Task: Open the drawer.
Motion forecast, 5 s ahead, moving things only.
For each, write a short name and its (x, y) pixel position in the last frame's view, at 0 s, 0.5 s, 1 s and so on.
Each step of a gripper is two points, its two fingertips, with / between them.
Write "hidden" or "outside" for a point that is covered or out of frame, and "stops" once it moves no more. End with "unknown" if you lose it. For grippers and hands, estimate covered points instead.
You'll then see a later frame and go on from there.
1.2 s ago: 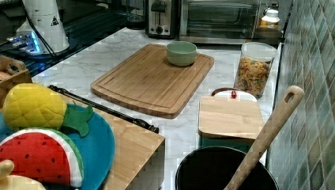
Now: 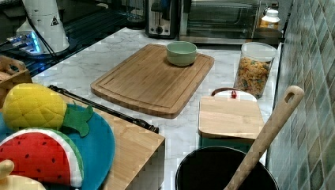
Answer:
wooden drawer with black handle: (67, 153) (67, 153) (67, 153) (67, 153) (67, 153) (67, 153) (68, 152) (69, 151) (92, 130) (116, 108) (121, 103)
black robot gripper: outside outside outside (103, 91)/(137, 81) (97, 99)/(130, 96) (91, 108)/(123, 110) (93, 109)/(125, 110) (95, 110)/(128, 111) (116, 94)/(145, 96) (139, 77)/(162, 80) (144, 73)/(166, 76)

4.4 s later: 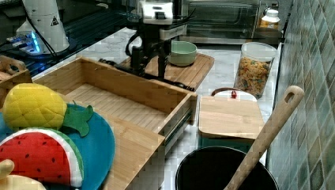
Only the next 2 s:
wooden drawer with black handle: (115, 109) (120, 104) (124, 101) stops
black robot gripper: (138, 78)/(161, 80) (143, 74)/(165, 76) (146, 72)/(167, 74) stops

